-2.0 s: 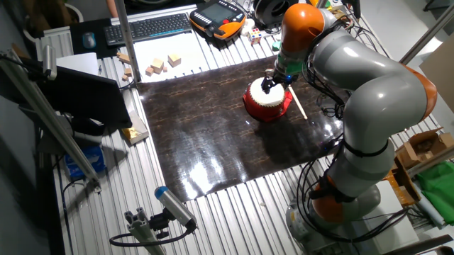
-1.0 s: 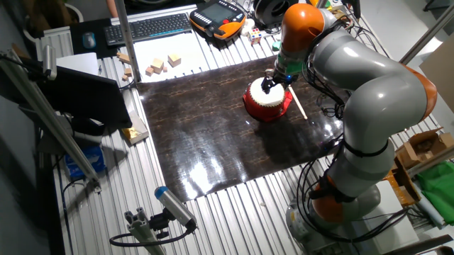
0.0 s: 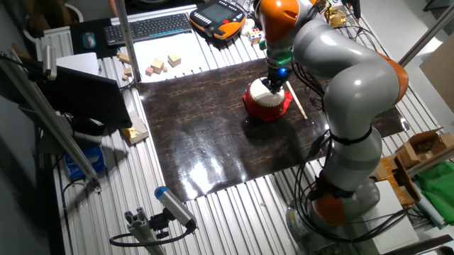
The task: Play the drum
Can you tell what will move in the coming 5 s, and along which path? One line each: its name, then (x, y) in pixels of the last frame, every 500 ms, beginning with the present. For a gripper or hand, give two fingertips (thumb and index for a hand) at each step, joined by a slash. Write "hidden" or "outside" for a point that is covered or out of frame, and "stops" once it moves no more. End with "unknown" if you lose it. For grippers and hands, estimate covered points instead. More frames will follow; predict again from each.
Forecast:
gripper: (272, 92)/(276, 90) (274, 91)/(274, 91) (274, 91)/(274, 91) (274, 92)/(274, 92) (274, 91)/(274, 91) (274, 91)/(274, 91) (280, 85)/(280, 85) (284, 77)/(284, 77) (288, 75)/(288, 75) stops

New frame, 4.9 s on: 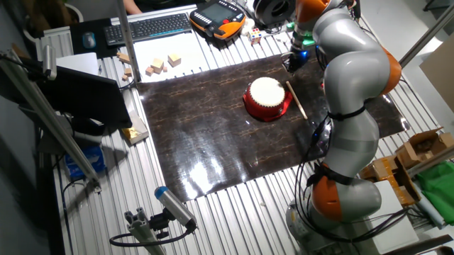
gripper: (288, 75)/(288, 75) (288, 75)/(288, 75) (289, 74)/(289, 74) (290, 75)/(290, 75) (289, 77)/(289, 77) (289, 81)/(289, 81) (289, 82)/(289, 82) (287, 84)/(291, 83) (287, 86)/(291, 85) stops

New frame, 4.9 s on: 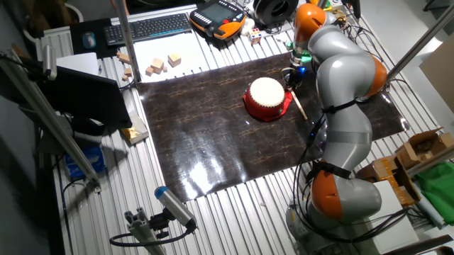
wooden drumstick: (297, 100) (297, 100) (297, 99) (299, 96) (301, 94) (299, 86) (295, 81) (289, 81) (283, 80) (281, 78) (279, 77)
gripper: (286, 88)/(290, 87) (286, 89)/(290, 88) (286, 89)/(289, 89) (287, 87)/(290, 86) (291, 81)/(293, 81) (291, 74)/(294, 74) (288, 69)/(291, 69) (286, 66)/(288, 67) (285, 65)/(287, 66) stops

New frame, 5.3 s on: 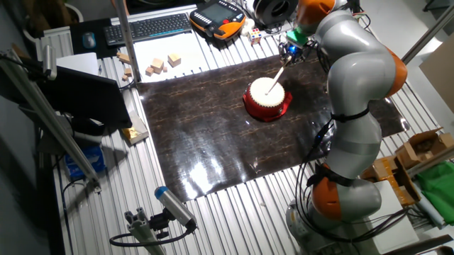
wooden drumstick: (278, 76) (278, 76) (279, 76) (279, 77) (278, 77) (277, 78) (279, 82) (281, 85) (283, 84) (285, 83) (287, 83)

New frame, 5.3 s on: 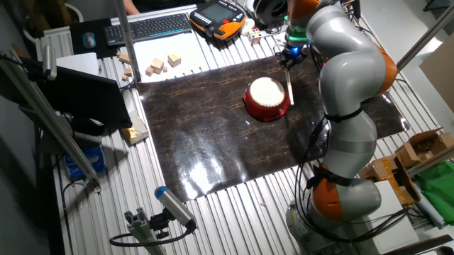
wooden drumstick: (289, 84) (284, 84) (278, 85) (272, 87) (264, 91) (260, 93) (263, 93) (259, 96) (251, 102) (243, 108) (238, 113)
gripper: (283, 69)/(286, 69) (283, 69)/(286, 69) (277, 67)/(280, 67) (267, 70)/(270, 70) (258, 77)/(260, 77) (256, 79)/(259, 79) (256, 79)/(259, 79) (255, 80)/(257, 80) (245, 87)/(247, 87) (237, 93)/(240, 93) (234, 97)/(237, 97)

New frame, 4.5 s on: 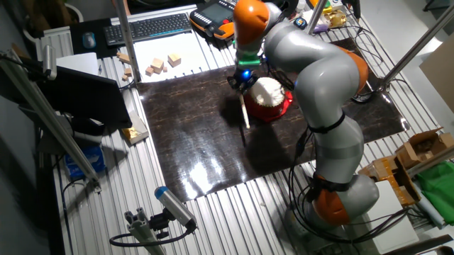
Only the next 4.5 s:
wooden drumstick: (243, 108) (238, 113) (234, 115) (231, 118) stops
human hand: outside outside outside outside outside outside outside outside (158, 2)/(155, 6) (162, 9)/(162, 16)
gripper: (237, 93)/(240, 93) (234, 97)/(237, 97) (231, 100)/(233, 100) (229, 103)/(231, 103) (227, 105)/(230, 105) (226, 106)/(229, 106) (226, 106)/(230, 106) (230, 101)/(231, 101) (238, 97)/(238, 97) (241, 94)/(241, 94)

